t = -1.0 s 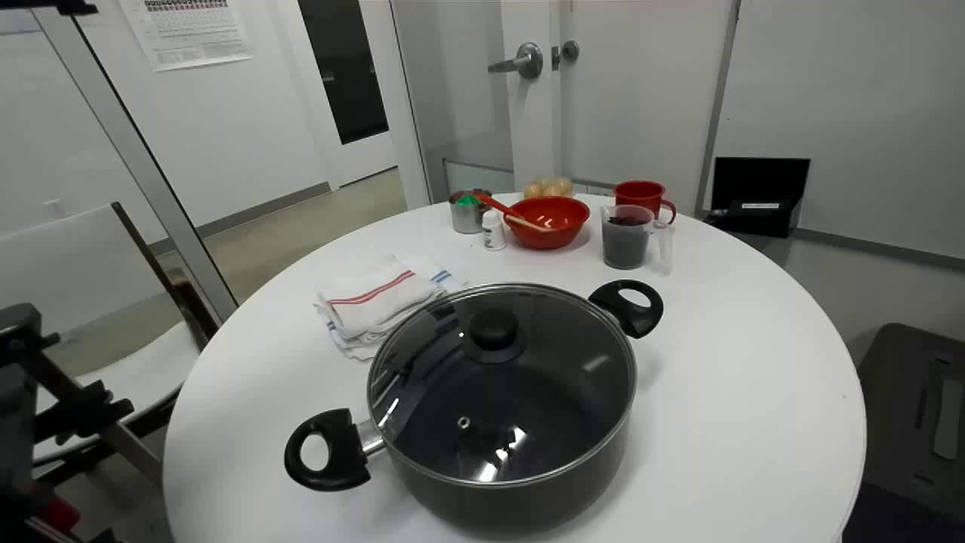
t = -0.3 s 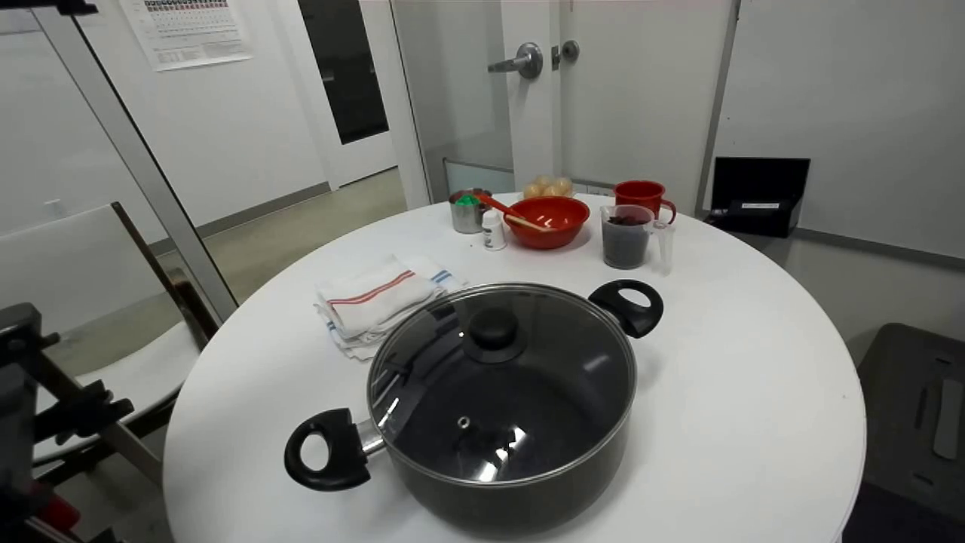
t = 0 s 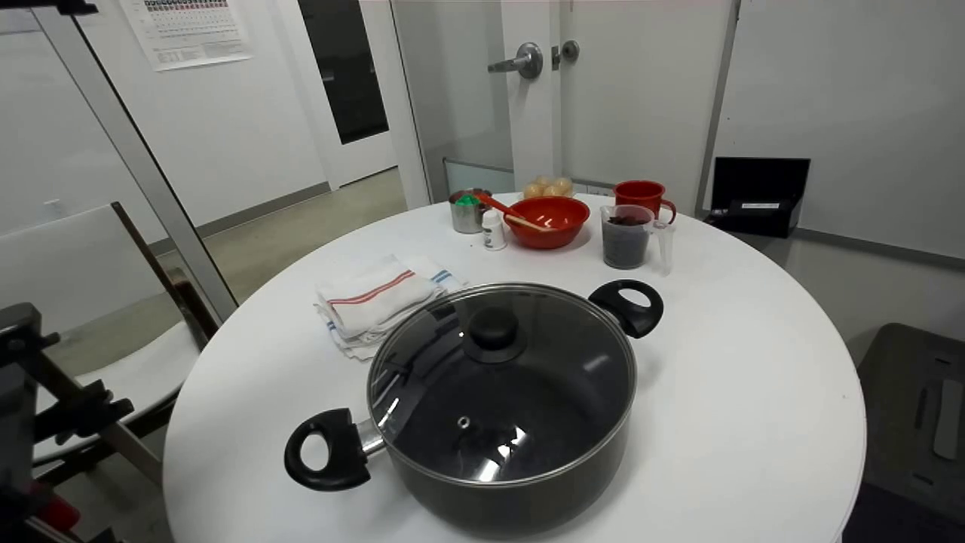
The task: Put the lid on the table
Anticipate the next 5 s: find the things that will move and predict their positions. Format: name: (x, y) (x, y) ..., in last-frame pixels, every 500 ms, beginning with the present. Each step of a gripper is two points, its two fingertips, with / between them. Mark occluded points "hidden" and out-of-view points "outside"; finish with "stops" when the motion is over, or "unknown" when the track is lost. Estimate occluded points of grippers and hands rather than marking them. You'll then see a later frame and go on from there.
glass lid with black knob: (502, 382) (502, 382) (502, 382) (502, 382) (502, 382) (502, 382) (502, 382) (502, 382) (505, 383) (517, 385) (554, 354)
gripper: outside outside (551, 24)/(424, 38) (559, 140)/(451, 127) (579, 221)/(485, 199) (568, 280)/(486, 251) (536, 319)/(469, 283) (518, 358)/(461, 314) (518, 350)/(488, 324) (523, 350)/(494, 325) (561, 327)/(525, 307)

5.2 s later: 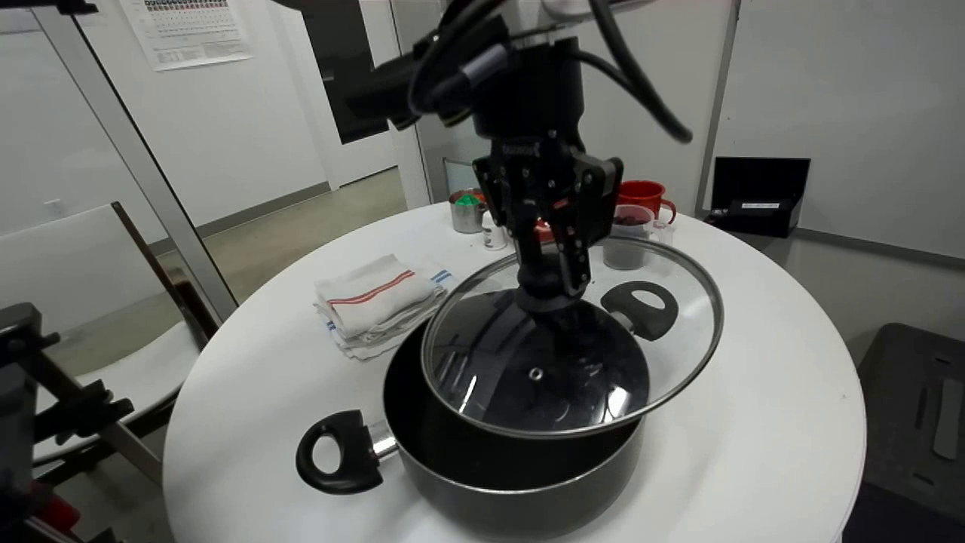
glass lid with black knob: (573, 335) (589, 224) (571, 154) (532, 160) (504, 198) (487, 232) (473, 262) (461, 278) (452, 288) stops
gripper: (574, 293)/(536, 279) (595, 176)/(551, 180) (573, 100)/(532, 114) (536, 126)/(501, 140) (508, 165)/(480, 178) (494, 202)/(468, 213) (483, 236)/(457, 246) (473, 251)/(447, 261) (462, 263)/(437, 271) stops

